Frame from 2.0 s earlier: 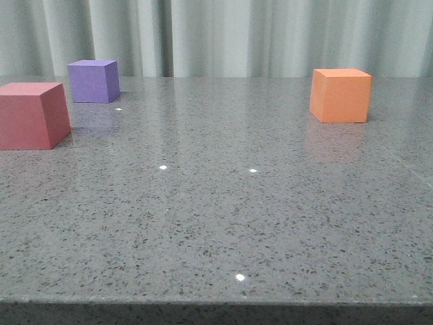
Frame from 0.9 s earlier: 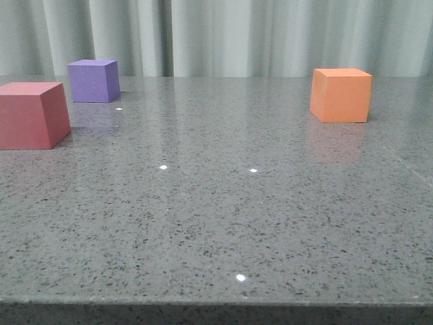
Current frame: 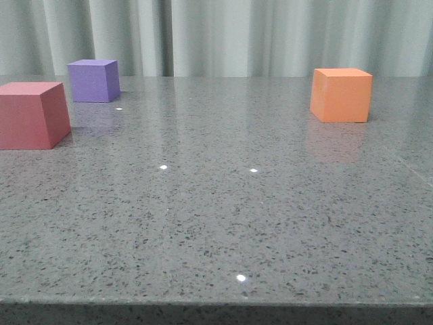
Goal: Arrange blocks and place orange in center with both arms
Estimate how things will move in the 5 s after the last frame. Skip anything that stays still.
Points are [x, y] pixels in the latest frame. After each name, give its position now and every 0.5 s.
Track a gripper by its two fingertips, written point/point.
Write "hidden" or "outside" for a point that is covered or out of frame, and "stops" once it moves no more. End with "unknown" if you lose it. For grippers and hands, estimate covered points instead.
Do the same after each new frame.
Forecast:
orange block: [341, 95] [341, 95] [341, 95] [341, 95] [339, 92] [242, 45] [195, 76] [198, 79] [196, 89] [195, 93] [195, 93]
right gripper: outside outside [341, 30]/[407, 35] [320, 74]/[379, 78] [316, 83]/[369, 81] [219, 35]/[269, 32] [173, 68]/[218, 70] [174, 72]/[221, 73] [184, 37]/[239, 41] outside outside

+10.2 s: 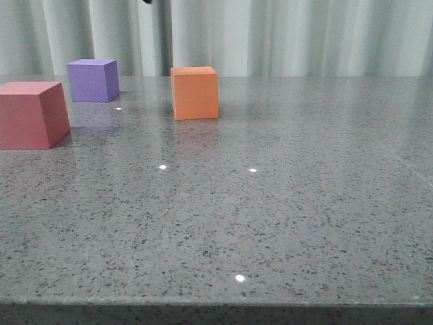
orange block: [195, 93] [195, 93] [195, 93] [194, 93] [186, 77] [160, 1] [55, 12] [66, 39] [66, 79] [68, 93] [68, 93]
left gripper: [149, 3]/[208, 0] [155, 29]/[213, 27] [161, 56]/[219, 53] [166, 81]/[221, 79] [161, 81]/[211, 83] [130, 0]/[186, 2] [18, 7]/[81, 18] [33, 37]/[92, 45] [37, 78]/[91, 86] [39, 91]/[101, 98] outside

